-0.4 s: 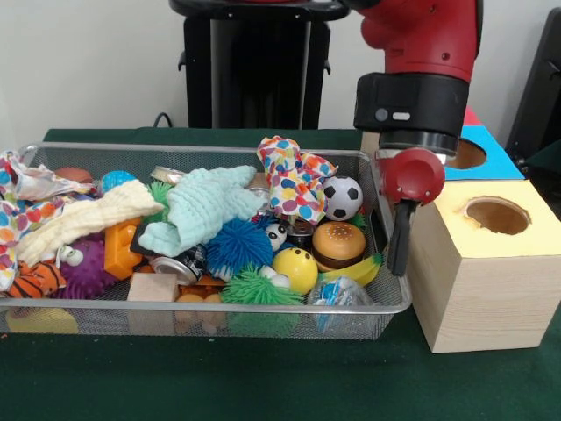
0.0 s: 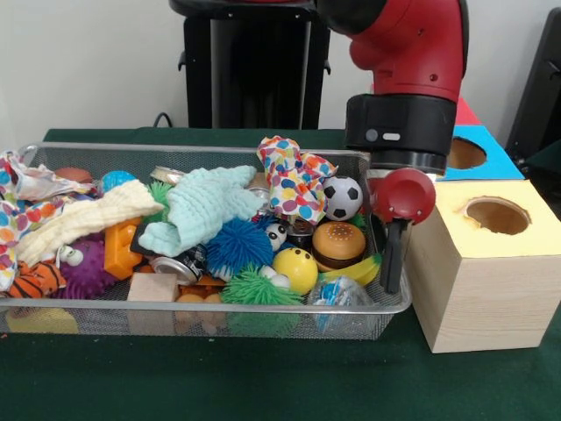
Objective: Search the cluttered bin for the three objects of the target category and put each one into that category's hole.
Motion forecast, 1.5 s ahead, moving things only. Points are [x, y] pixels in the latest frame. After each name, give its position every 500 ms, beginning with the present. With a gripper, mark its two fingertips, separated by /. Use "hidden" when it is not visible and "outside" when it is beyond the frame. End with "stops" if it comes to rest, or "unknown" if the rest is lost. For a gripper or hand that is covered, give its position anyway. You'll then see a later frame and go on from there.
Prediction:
gripper: [391, 284]/[397, 289] [378, 295]/[384, 301] [363, 305]/[370, 311] [360, 305]/[368, 312]

